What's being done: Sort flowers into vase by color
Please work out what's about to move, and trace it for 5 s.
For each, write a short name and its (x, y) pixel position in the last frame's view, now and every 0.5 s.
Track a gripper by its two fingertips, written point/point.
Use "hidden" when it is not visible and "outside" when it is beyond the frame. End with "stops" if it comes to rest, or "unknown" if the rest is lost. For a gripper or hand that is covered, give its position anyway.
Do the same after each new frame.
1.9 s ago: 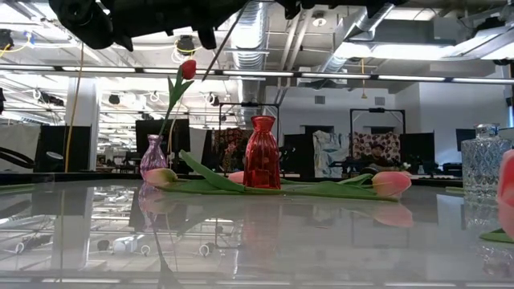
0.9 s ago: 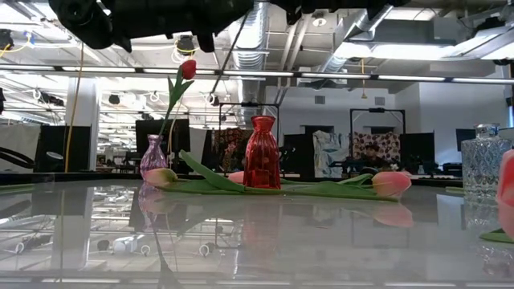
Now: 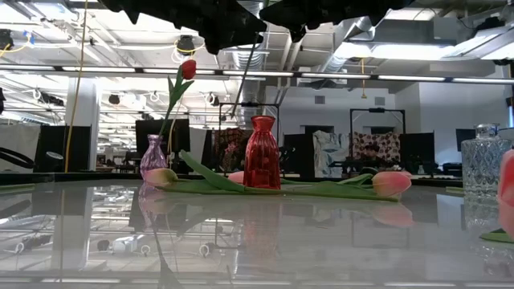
red tulip: (255, 42) (256, 43) (256, 43) (232, 39) (183, 39) (153, 57) (153, 64) (153, 71) (156, 83) (157, 91) (157, 95)
robot's left gripper: (262, 40)/(266, 30) (264, 35)/(265, 33) (265, 32)/(265, 32) (240, 25)/(240, 25) (183, 41)/(183, 41) (155, 68)/(155, 68) (151, 71)/(151, 71) (156, 81)/(156, 81) (159, 93)/(159, 93) (159, 102)/(159, 102) (158, 104)/(158, 104)
robot's right gripper: (262, 14)/(261, 15) (262, 15)/(261, 16) (263, 14)/(261, 20) (276, 43)/(272, 55) (279, 50)/(275, 60) stops

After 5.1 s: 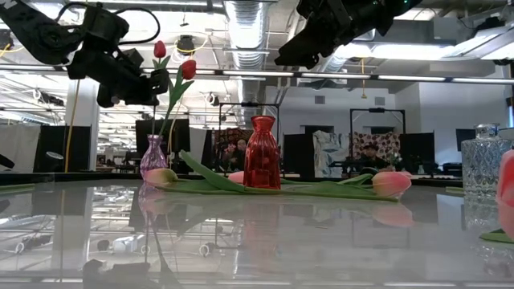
red tulip: (157, 96) (158, 103) (158, 108) stops
robot's left gripper: (158, 104)/(158, 104) (156, 110)/(159, 109) (154, 116)/(161, 115) (152, 109)/(159, 105) (161, 105)/(163, 98) (154, 92)/(151, 85) (148, 86)/(141, 79) (168, 76)/(160, 71) (178, 78)/(172, 72) stops
robot's right gripper: (280, 52)/(276, 62) (279, 51)/(276, 62) (279, 51)/(276, 62) (278, 49)/(274, 60) (279, 41)/(274, 56) (311, 47)/(301, 66) (342, 17)/(324, 49) outside/(452, 46) outside outside (410, 93)/(372, 113)

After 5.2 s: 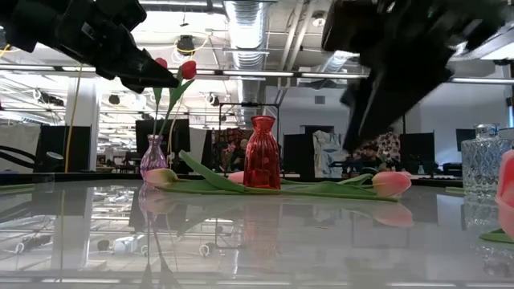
pale pink tulip: (245, 185) (245, 185) (245, 185) (245, 185) (241, 186) (230, 147) (226, 77) (239, 25) (265, 13) (281, 5) (279, 5)
robot's left gripper: (177, 85)/(172, 80) (177, 85)/(172, 80) (177, 86)/(172, 80) (176, 87)/(171, 81) (176, 87)/(171, 81) (174, 84)/(168, 77) (156, 14)/(145, 1) (160, 15)/(154, 3) (189, 18)/(182, 4) outside outside
robot's right gripper: (367, 137)/(349, 149) (337, 172)/(332, 175) (308, 182)/(309, 183) (308, 199)/(309, 197) (314, 201)/(314, 201) (310, 167)/(310, 168) (300, 102)/(300, 102) (291, 7)/(291, 7) outside outside outside

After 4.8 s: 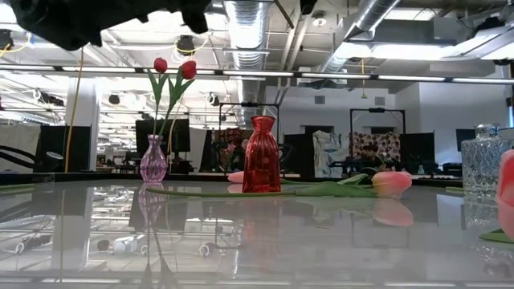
pale pink tulip: (279, 5) (279, 5) (280, 5) (281, 5) (270, 14) (259, 24) (247, 34) (255, 42) (257, 51) (264, 63) (270, 74)
robot's left gripper: outside outside outside outside outside outside (249, 26)/(249, 26) (257, 40)/(257, 40) (260, 51)/(260, 51) (268, 72)/(268, 72) (260, 76)/(262, 73)
robot's right gripper: outside outside outside outside outside (283, 5)/(280, 23) (288, 24)/(287, 39) (291, 29)/(290, 45) (301, 45)/(299, 58) (325, 54)/(323, 70) (331, 55)/(328, 71)

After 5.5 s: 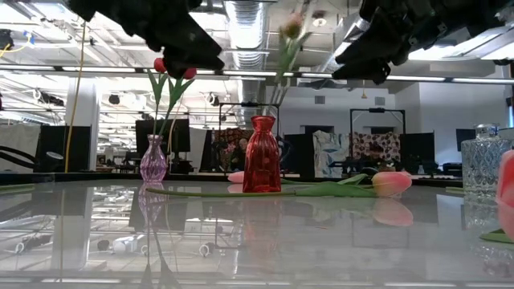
pink tulip: (307, 189) (307, 189) (307, 189) (307, 189) (307, 189) (307, 189) (307, 189) (311, 186) (312, 159) (277, 106) (207, 57)
robot's left gripper: (222, 67)/(220, 55) (221, 95)/(215, 83) (270, 104)/(269, 91) (282, 143)/(286, 140) (274, 163)/(278, 165) (265, 184)/(270, 186) (251, 196)/(256, 199) (248, 206)/(248, 206) (259, 151)/(259, 151) (238, 108)/(238, 108) (228, 50)/(228, 50)
robot's right gripper: (335, 60)/(332, 76) (356, 76)/(350, 93) (430, 73)/(406, 98) (478, 52)/(437, 83) (463, 53)/(428, 82) (444, 93)/(416, 112) (423, 96)/(402, 114) (422, 94)/(400, 112) (419, 87)/(398, 108) (457, 27)/(416, 69) outside/(442, 55)

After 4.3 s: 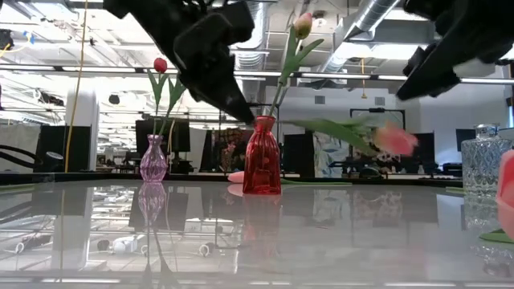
pink tulip: (305, 126) (235, 77) (165, 28) (189, 20) (213, 11) (227, 6) (228, 6) (260, 14) (284, 24) (280, 31) (280, 33)
robot's left gripper: (250, 122)/(250, 122) (232, 75)/(232, 75) outside outside outside outside outside outside (212, 62)/(215, 55) (209, 66)/(212, 60) (208, 68)/(210, 62)
robot's right gripper: (427, 69)/(401, 96) outside/(443, 56) (459, 25)/(417, 66) outside outside outside outside outside outside (269, 30)/(270, 31) (273, 24)/(273, 25)

